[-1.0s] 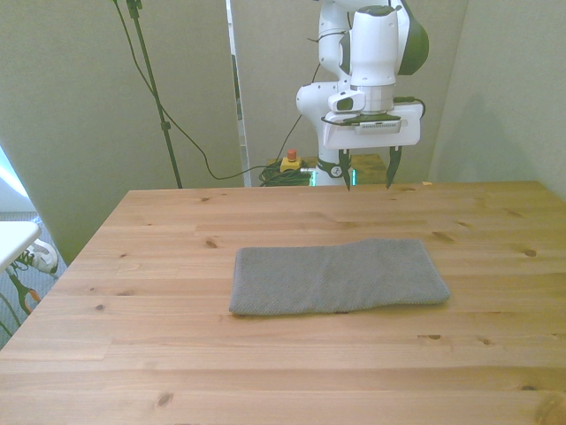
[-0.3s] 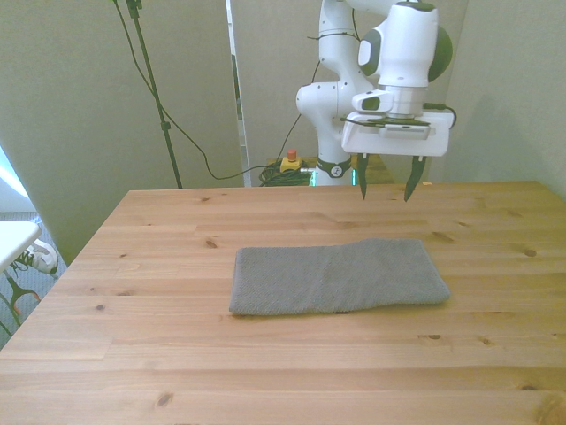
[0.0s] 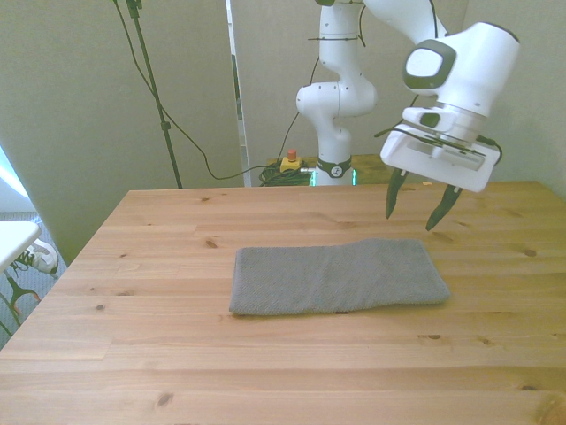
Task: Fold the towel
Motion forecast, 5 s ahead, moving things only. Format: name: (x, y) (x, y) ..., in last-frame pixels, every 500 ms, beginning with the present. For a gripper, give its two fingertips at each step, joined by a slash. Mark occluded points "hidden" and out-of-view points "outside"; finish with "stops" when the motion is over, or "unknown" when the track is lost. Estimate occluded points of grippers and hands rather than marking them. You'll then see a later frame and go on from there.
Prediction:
gray towel: (337, 277) (337, 277) (337, 277) (337, 277) (337, 277) (337, 277) (338, 277) (335, 271) (303, 269) (276, 269) (257, 271)
gripper: (389, 215)/(426, 226) (422, 228)/(451, 247) (419, 241)/(447, 261) (402, 244)/(430, 265) (404, 248)/(428, 265) (406, 253)/(421, 263) (411, 255)/(416, 258) (404, 223)/(404, 223) (329, 208)/(329, 208) (272, 201)/(272, 201) (253, 205)/(253, 205)

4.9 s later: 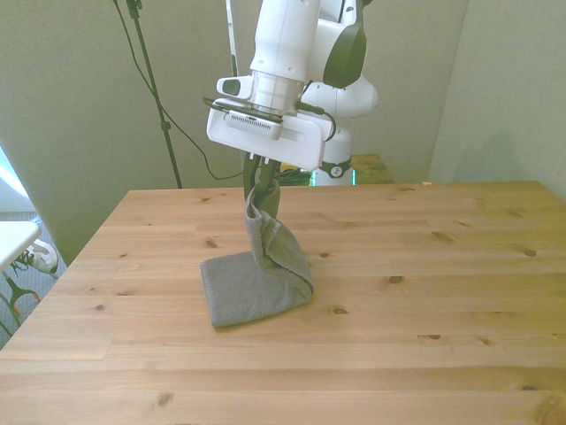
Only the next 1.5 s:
gray towel: (259, 271) (249, 273) (244, 278) (245, 281)
gripper: (251, 206)/(251, 206) (228, 219)/(228, 219) (222, 226)/(222, 226) (217, 226)/(231, 229)

